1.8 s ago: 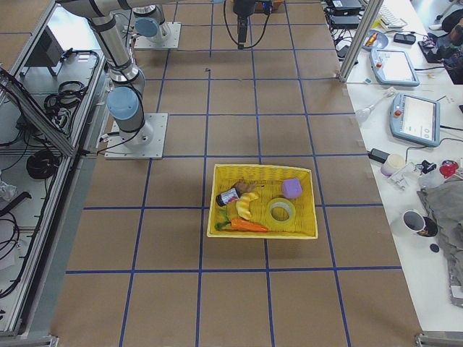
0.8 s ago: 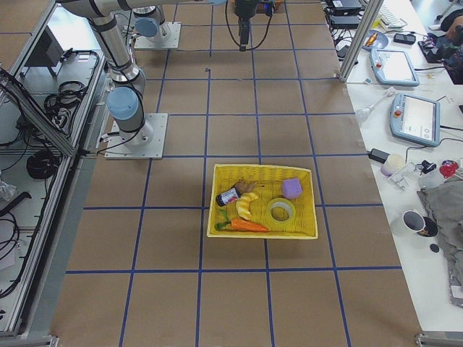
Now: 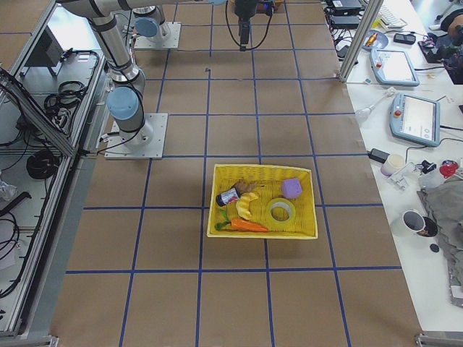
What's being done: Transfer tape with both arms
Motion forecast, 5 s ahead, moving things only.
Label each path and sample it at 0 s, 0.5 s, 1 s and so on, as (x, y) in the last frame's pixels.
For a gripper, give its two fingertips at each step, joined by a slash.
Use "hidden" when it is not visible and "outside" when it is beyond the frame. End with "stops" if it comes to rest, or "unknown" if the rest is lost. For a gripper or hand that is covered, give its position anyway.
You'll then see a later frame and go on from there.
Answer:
yellow tape roll: (280, 213) (280, 213) (280, 213) (280, 213) (280, 213) (280, 213) (281, 213) (279, 204) (277, 190) (275, 124) (260, 94)
robot's right gripper: (241, 37)/(242, 51) (243, 44)/(249, 58) (256, 95)/(263, 113) (273, 164)/(284, 183) (275, 188)/(284, 207) (271, 193)/(279, 213) (271, 195)/(277, 211) (273, 201)/(275, 206) (273, 180)/(275, 184) (275, 108)/(275, 111) (261, 70)/(260, 72)

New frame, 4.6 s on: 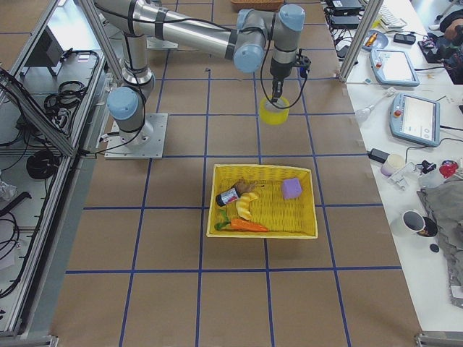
yellow tape roll: (274, 111) (257, 90) (244, 77) (239, 76) (235, 76) (235, 76) (235, 76) (235, 76) (236, 75) (239, 73) (241, 71)
robot's left gripper: outside outside outside outside outside outside outside/(246, 9) (243, 36)/(243, 45) (239, 58)/(238, 67) (236, 67)/(236, 75) (237, 68)/(237, 71)
robot's right gripper: (274, 97)/(274, 100) (258, 68)/(257, 70) (247, 69)/(246, 72) (241, 67)/(240, 70) (241, 63)/(237, 70) (257, 52)/(252, 64) (259, 55)/(257, 67) (247, 49)/(245, 61) (243, 47)/(243, 60) stops

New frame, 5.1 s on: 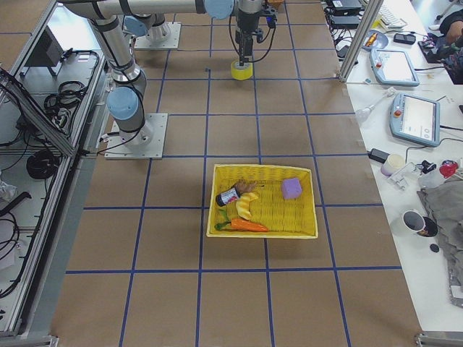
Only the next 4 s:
robot's left gripper: (241, 63)/(241, 66) (256, 28)/(257, 30) (258, 1)/(257, 2) outside outside outside outside outside outside

